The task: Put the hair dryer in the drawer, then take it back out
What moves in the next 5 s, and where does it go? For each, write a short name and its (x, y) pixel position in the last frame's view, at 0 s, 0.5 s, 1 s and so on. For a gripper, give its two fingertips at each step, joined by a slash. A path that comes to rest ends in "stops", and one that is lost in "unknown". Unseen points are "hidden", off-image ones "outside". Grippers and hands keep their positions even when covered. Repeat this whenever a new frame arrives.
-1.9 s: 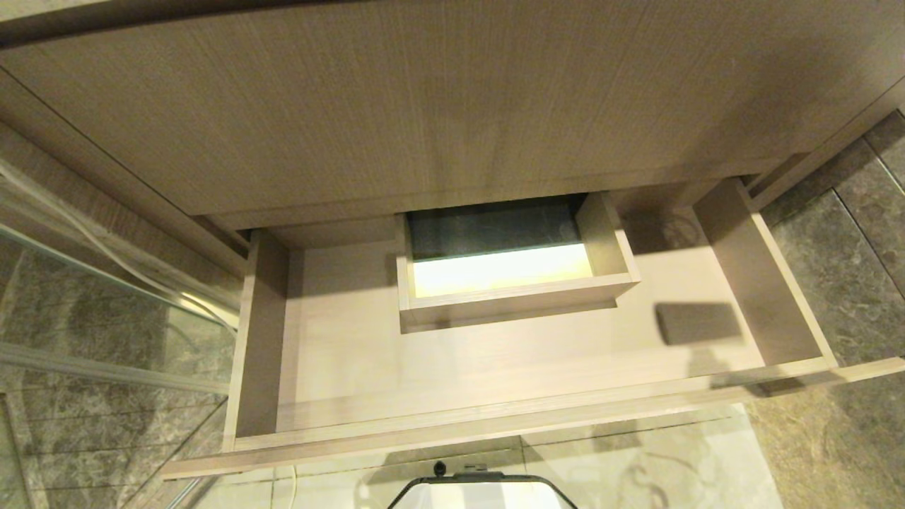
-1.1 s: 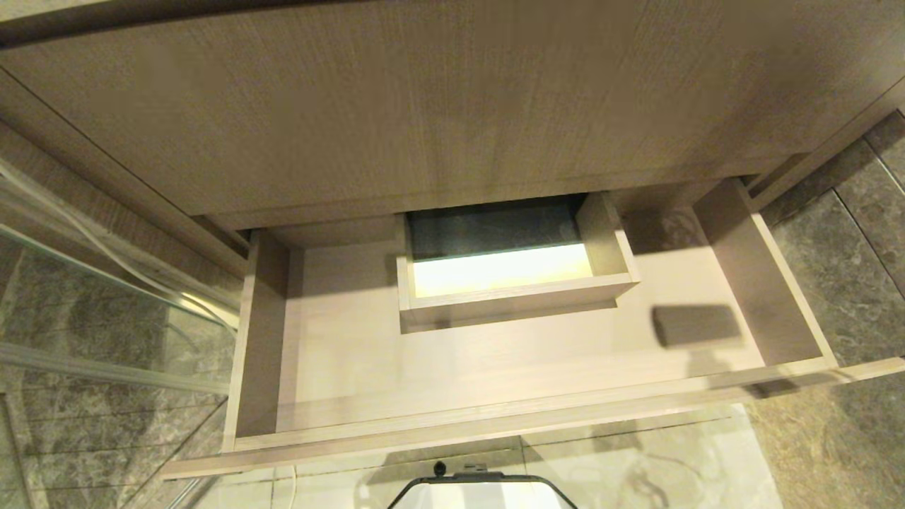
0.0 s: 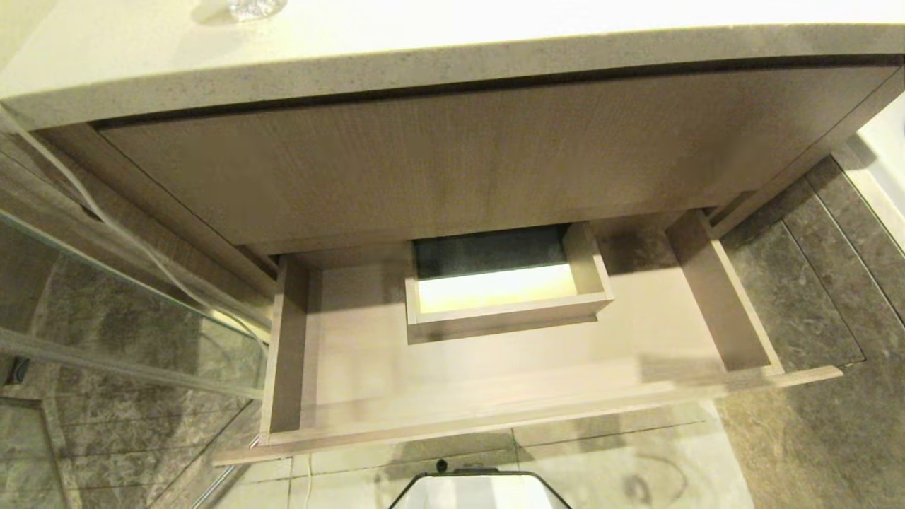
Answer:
white hair dryer: hidden hidden hidden hidden hidden hidden hidden hidden (878, 71) (855, 90) (844, 86)
wide wooden drawer: (512, 338) (510, 347) (509, 352) (509, 352) (510, 370) (512, 399) (514, 417) stops
robot's right gripper: outside outside outside outside outside outside outside outside (865, 96)/outside (811, 102)/(856, 92) (800, 103)/(842, 92)

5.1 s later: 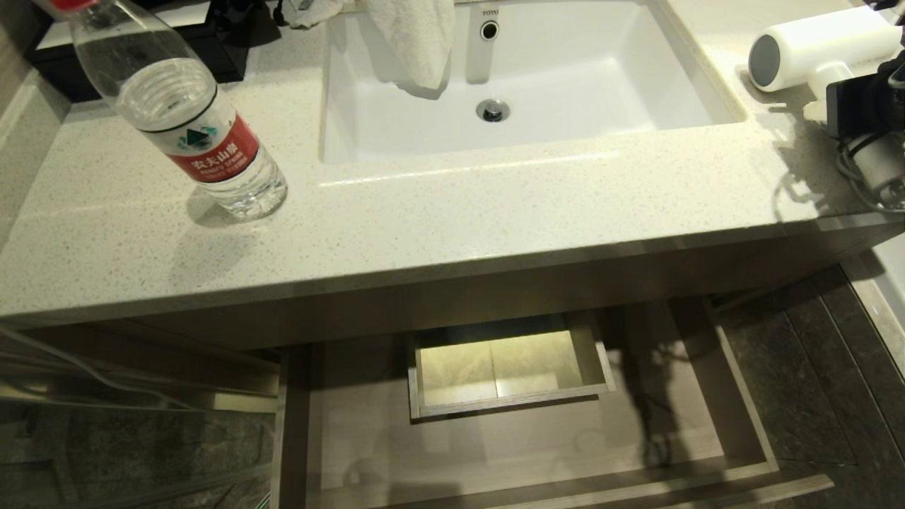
white hair dryer: (841, 85) (841, 84) (839, 88) (837, 95) (837, 95) (837, 95) (837, 95) (827, 83) (804, 58) (788, 38) (776, 20)
wide wooden drawer: (515, 420) (515, 420) (515, 420) (515, 420) (515, 420) (515, 420) (515, 420) (513, 408) (510, 383) (508, 357) (506, 329)
robot's right gripper: (800, 103)/(842, 92) (799, 100)/(841, 89) (804, 91)/(848, 80) (799, 95)/(869, 74) (822, 69)/outside outside outside outside outside outside outside

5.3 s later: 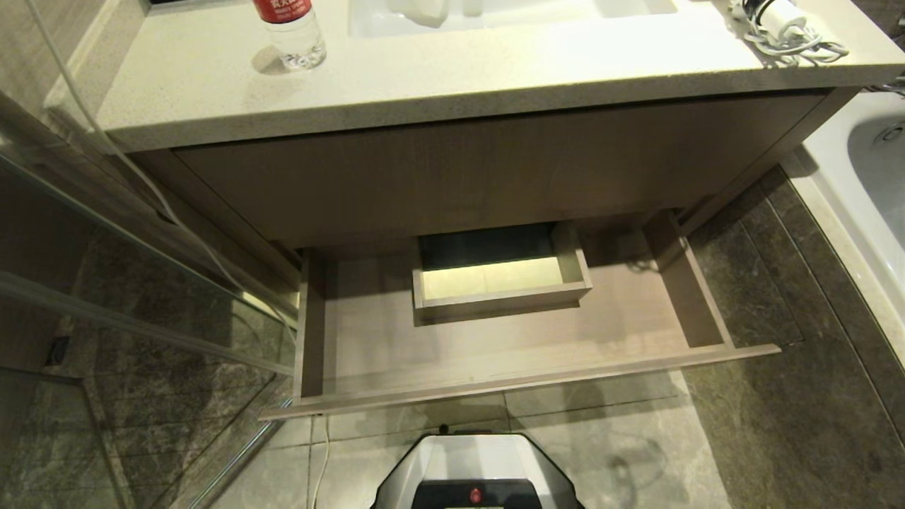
white hair dryer: (769, 11) (792, 4) hidden hidden hidden hidden hidden hidden hidden hidden hidden
robot's right gripper: outside outside outside outside outside (858, 404)/(861, 404) (783, 392)/(786, 392) (776, 404)/(778, 404) (777, 405)/(779, 405) (777, 402)/(779, 402) (767, 390)/(769, 390)

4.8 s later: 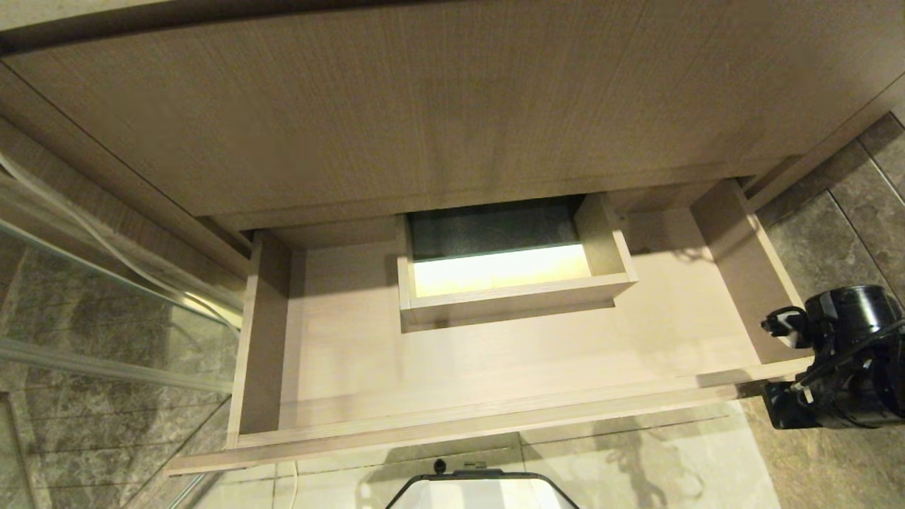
wide wooden drawer: (518, 325) (513, 304) (508, 276) (504, 256) (502, 244) (502, 247) (503, 254) (499, 225) (495, 206) stops
robot's right gripper: (773, 398)/(775, 398) (754, 367)/(756, 367) (739, 291)/(740, 291) (732, 246)/(734, 246) (731, 275)/(733, 275) (699, 272)/(700, 271) (681, 261)/(682, 260) (684, 217)/(686, 217) (687, 237)/(689, 237) (733, 283)/(734, 283) (860, 412)/(862, 412)

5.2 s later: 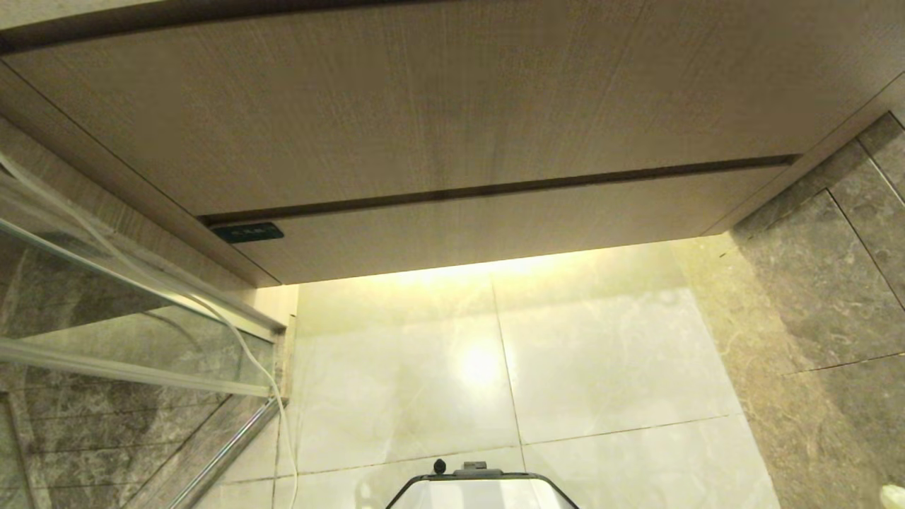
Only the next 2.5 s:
robot's right gripper: (891, 479)/(894, 478) outside outside outside stops

